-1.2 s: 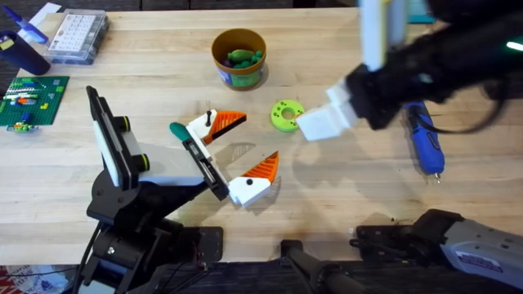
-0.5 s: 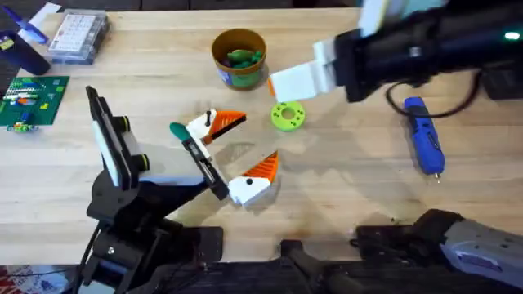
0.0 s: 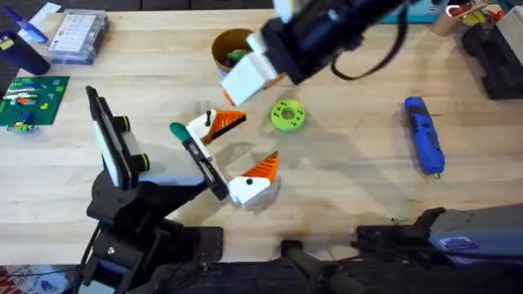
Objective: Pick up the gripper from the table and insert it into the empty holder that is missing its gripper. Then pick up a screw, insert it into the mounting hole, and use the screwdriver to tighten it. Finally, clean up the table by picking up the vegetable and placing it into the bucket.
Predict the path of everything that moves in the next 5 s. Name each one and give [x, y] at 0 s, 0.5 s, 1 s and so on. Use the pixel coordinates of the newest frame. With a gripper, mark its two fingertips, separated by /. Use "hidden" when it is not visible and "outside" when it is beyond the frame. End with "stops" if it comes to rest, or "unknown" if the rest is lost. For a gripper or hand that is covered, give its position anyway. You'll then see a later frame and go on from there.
robot's right gripper: [233, 102]/[261, 87] [201, 126]/[222, 107] [195, 122]/[214, 105] [197, 128]/[212, 114] [198, 125]/[208, 116] [204, 120]/[204, 120] [200, 105]/[200, 105] [204, 115]/[204, 115] [206, 115]/[206, 115] [204, 117]/[204, 117] [203, 122]/[203, 122]

